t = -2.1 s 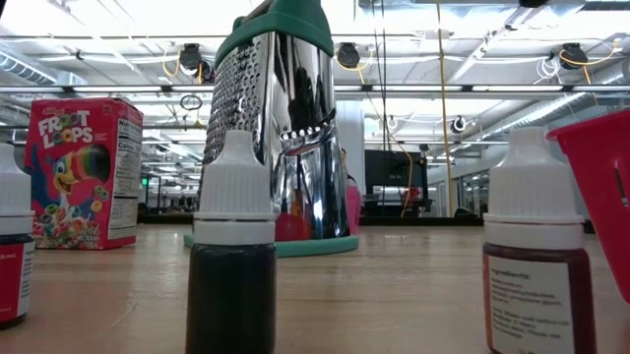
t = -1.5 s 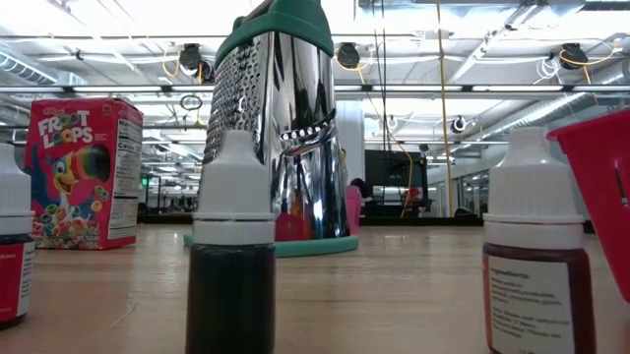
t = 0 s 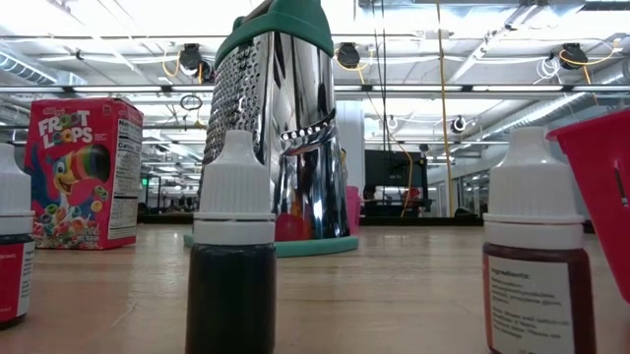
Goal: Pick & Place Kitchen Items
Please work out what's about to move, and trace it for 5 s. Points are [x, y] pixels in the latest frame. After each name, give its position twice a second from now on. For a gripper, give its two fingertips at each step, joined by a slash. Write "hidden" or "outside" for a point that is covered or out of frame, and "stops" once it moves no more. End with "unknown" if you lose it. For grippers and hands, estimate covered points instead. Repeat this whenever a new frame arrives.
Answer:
dropper bottle with red label: [12, 237] [12, 237] [12, 237] [12, 237] [12, 237] [12, 237] [12, 237] [13, 237] [14, 238] [26, 213] [45, 151]
robot's left gripper: outside outside outside outside outside [107, 50]/outside [106, 94]/[30, 47] [106, 144]/[39, 117] [92, 171]/[17, 152] [74, 162]/[52, 156] [103, 79]/[84, 64]

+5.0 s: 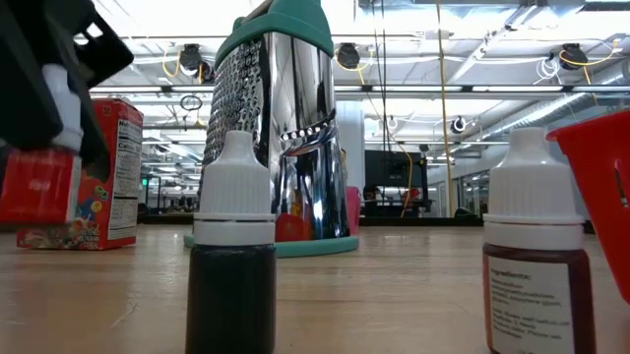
dropper bottle with red label: [45, 151] [151, 22] hidden hidden hidden hidden hidden [619, 117] [621, 109] [623, 100] hidden
robot's left gripper: [103, 79]/[84, 64] outside outside outside outside outside outside outside outside outside [533, 32]/outside

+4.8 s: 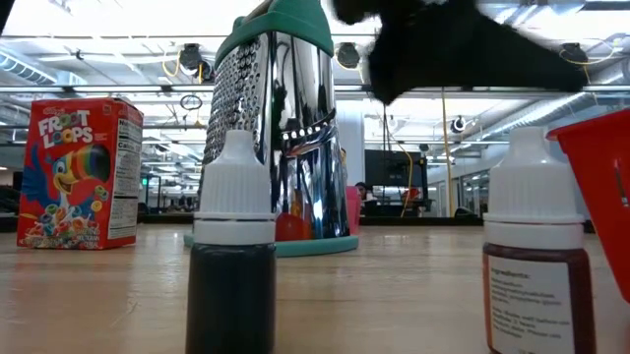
amber dropper bottle with white label: [537, 251] [537, 251] [537, 251] [537, 250] [540, 247] [526, 98] hidden hidden hidden [627, 12] hidden
robot's left gripper: outside [522, 13]/outside [513, 103]/outside [560, 119]/outside [572, 103]/[588, 89] [547, 11]/outside outside outside outside outside outside

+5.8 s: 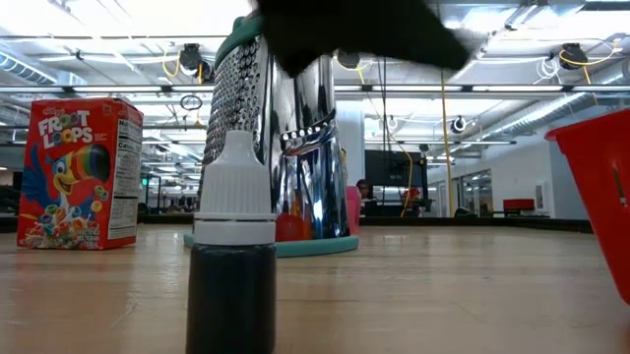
black dropper bottle with white cap: [233, 250] [233, 250] [233, 250] [251, 240] [309, 202] [405, 133] hidden hidden hidden hidden hidden
robot's left gripper: outside [328, 60]/outside [285, 138]/[271, 76] [291, 210]/[272, 187] [351, 139]/[350, 125] [469, 39]/[483, 12] outside outside outside outside outside

